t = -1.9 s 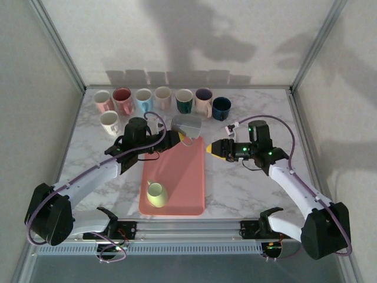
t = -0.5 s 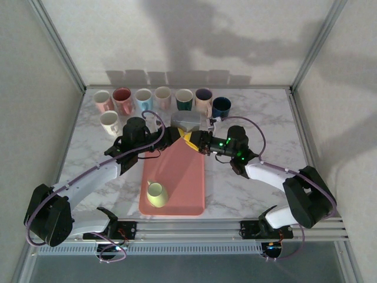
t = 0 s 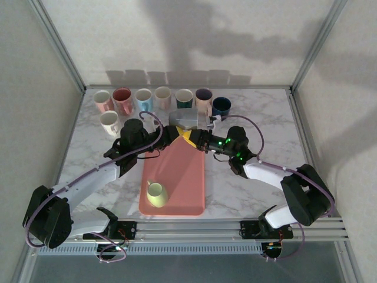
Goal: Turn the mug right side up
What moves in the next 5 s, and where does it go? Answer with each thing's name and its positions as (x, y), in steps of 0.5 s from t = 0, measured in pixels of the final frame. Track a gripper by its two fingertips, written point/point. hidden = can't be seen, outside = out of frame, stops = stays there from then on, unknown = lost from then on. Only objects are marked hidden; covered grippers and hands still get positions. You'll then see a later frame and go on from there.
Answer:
gray mug: (184, 120) (182, 121) (185, 124) (201, 126) (223, 128) (235, 122) (242, 115) (240, 111) stops
robot's left gripper: (181, 132)/(182, 131) (179, 134)/(183, 131) (169, 139)/(176, 136) (158, 144)/(170, 141) (157, 144)/(169, 142) (155, 144)/(167, 142) (155, 146)/(168, 144) (155, 146)/(168, 144) (153, 145)/(167, 144) (146, 150)/(160, 148) (142, 171)/(156, 168)
robot's right gripper: (184, 135)/(184, 136) (183, 135)/(184, 137) (185, 138)/(185, 140) (202, 141)/(203, 142) (223, 143)/(226, 143) (239, 138)/(242, 138) (240, 129)/(243, 129) (238, 122)/(241, 122) (235, 122)/(244, 122) (232, 130)/(243, 131) (210, 148)/(219, 147)

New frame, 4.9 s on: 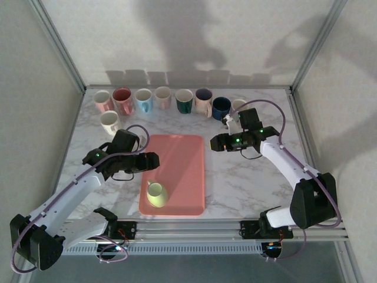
light green mug: (157, 195) (157, 195) (158, 194) (166, 187) (174, 172) (176, 169) (176, 169) (176, 169) (177, 170) (179, 172) (180, 173)
robot's left gripper: (143, 165)/(157, 162) (139, 184)/(153, 180) (141, 193)/(155, 190) (154, 188)/(165, 184) (165, 164)/(177, 159) (155, 139)/(164, 148) (161, 144)/(161, 155) (170, 154)/(166, 163) (172, 160)/(168, 167) (172, 164)/(169, 169) (171, 166)/(170, 168)
robot's right gripper: (210, 146)/(219, 146) (208, 149)/(217, 150) (209, 149)/(217, 150) (215, 148)/(223, 148) (218, 149)/(226, 150) (220, 150)/(228, 151) (219, 149)/(226, 150) stops

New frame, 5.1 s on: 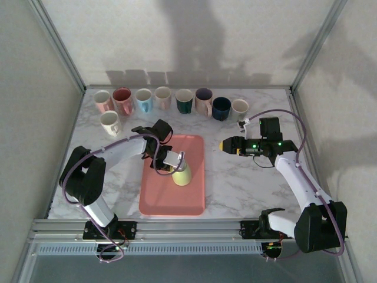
light green mug: (181, 173) (189, 165) (187, 150) (184, 134) (184, 126) (185, 123) (186, 122) (186, 122) (187, 122) (191, 126) (204, 134)
robot's left gripper: (172, 166)/(171, 168) (177, 165)/(178, 167) (181, 151)/(182, 152) (182, 142)/(183, 141) (181, 133)/(181, 132) (185, 134)/(186, 133) (187, 135)/(187, 133) (187, 135)/(188, 133) (186, 133)/(187, 131) (179, 138)/(185, 130) (157, 144)/(174, 138)
robot's right gripper: (220, 146)/(227, 148) (220, 146)/(227, 148) (220, 145)/(226, 147) (220, 143)/(226, 146) (219, 140)/(223, 145) (205, 139)/(208, 146) (194, 134)/(196, 141) (189, 134)/(191, 138) (190, 134)/(190, 136) (194, 137)/(195, 138) (208, 142)/(210, 142)

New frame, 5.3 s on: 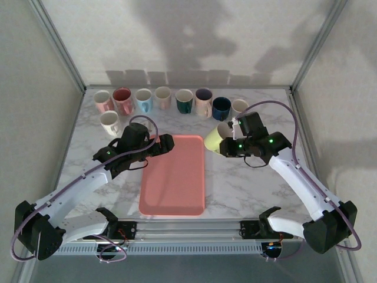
light green mug: (219, 139) (238, 135) hidden hidden (256, 120) stops
robot's left gripper: (152, 146)/(170, 140) (148, 145)/(168, 141) (146, 144)/(166, 141) (145, 144)/(165, 141) (144, 144)/(164, 141) (143, 143)/(163, 141) (138, 139)/(159, 137) (113, 132)/(135, 128) (101, 136)/(121, 131) stops
robot's right gripper: (221, 149)/(224, 149) (254, 142)/(257, 143) (257, 133)/(260, 133) (256, 128)/(258, 129) (254, 128)/(256, 128) (252, 122)/(263, 124) (258, 119)/(275, 121) (252, 125)/(274, 127) (252, 126)/(272, 128) (249, 133)/(268, 135) (246, 139)/(264, 140)

